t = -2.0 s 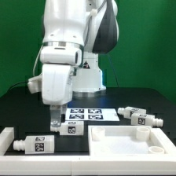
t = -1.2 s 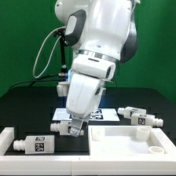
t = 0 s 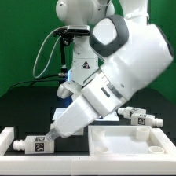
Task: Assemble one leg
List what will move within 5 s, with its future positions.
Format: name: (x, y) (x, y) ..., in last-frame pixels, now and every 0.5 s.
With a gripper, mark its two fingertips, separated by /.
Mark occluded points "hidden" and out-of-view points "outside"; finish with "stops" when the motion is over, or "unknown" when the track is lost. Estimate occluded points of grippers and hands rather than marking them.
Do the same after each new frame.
white table leg with marker tags: (36, 145) (36, 145) (36, 145) (36, 145) (36, 145) (37, 142) (42, 133) (60, 110) (75, 99) (83, 91) (101, 91)
gripper: (52, 137)/(60, 128) (53, 141)/(61, 131) (39, 143)/(46, 130) (38, 145)/(45, 132) (37, 149)/(44, 135) (39, 146)/(43, 137) (49, 128)/(53, 123) (62, 111)/(66, 108) (74, 97)/(81, 94) (83, 85)/(92, 84) (97, 89)/(107, 88)

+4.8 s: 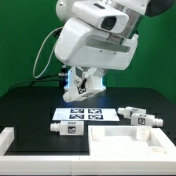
white table leg with marker tags: (84, 89) (128, 95) (112, 95) (118, 99) (135, 103) (150, 108) (153, 116) (156, 123) (156, 129) (157, 133) (158, 133)
gripper: (83, 85)/(92, 85) (120, 90)/(131, 88) (108, 89)/(119, 90) (113, 92)/(124, 94) (111, 100)/(122, 102) (141, 102)/(152, 100) (141, 104)/(152, 102) (151, 117)/(162, 115) (149, 126)/(160, 123) (149, 130)/(160, 127) (146, 132)/(164, 128)

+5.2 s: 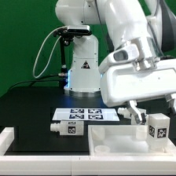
gripper: (144, 123)/(169, 117) (147, 119)/(174, 110) (149, 117)/outside (145, 128)/(174, 120) (147, 130)/(165, 125) (148, 130)/(162, 128) (154, 129)/(166, 130) (155, 129)/(169, 131) (145, 127)/outside (147, 128)/(174, 124) (153, 127)/(166, 126)

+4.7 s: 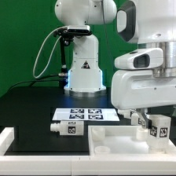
gripper: (147, 128)/(174, 124) (153, 128)/(167, 127) (152, 128)/(165, 130) (150, 126)/(174, 130) (148, 125)/outside (146, 126)/outside (147, 127)/outside (150, 128)/(171, 125) (153, 127)/(166, 126) (152, 125)/(165, 128) (152, 125)/(162, 129)

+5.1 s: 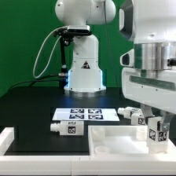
gripper: (152, 125)/(161, 129) (152, 125)/(159, 129) (144, 124)/outside (143, 129)/outside (152, 129)/(166, 130) (151, 128)/(163, 131) (154, 128)/(160, 131) (149, 126)/(174, 131) (145, 127)/outside (150, 129)/(170, 129) (151, 129)/(165, 130)

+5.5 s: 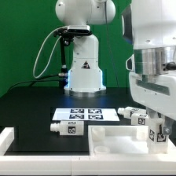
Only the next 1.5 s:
gripper: (157, 128)/(164, 132) (161, 128)/(162, 133) (161, 127)/(161, 135) (162, 115)/(167, 123)

